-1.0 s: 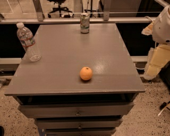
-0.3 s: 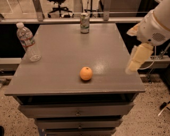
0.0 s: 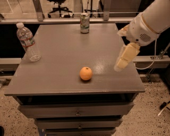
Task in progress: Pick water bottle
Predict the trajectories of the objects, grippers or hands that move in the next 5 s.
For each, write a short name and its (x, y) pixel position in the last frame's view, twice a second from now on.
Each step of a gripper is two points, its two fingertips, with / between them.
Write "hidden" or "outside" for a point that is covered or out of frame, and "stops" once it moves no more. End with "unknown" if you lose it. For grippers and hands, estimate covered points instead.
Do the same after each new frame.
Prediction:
clear plastic water bottle: (28, 43) (28, 43) (28, 43) (28, 43) (28, 43) (28, 43) (28, 43) (28, 43) (28, 43) (30, 41) (32, 39)
robot gripper: (117, 69)/(118, 33) (98, 65)/(103, 31) (93, 64)/(99, 30) (72, 59)/(79, 25) (53, 54)/(63, 23) (42, 52)/(54, 24) (32, 52)/(45, 26) (24, 52)/(36, 29) (16, 52)/(28, 32) (19, 47)/(28, 32) (22, 41)/(28, 32)

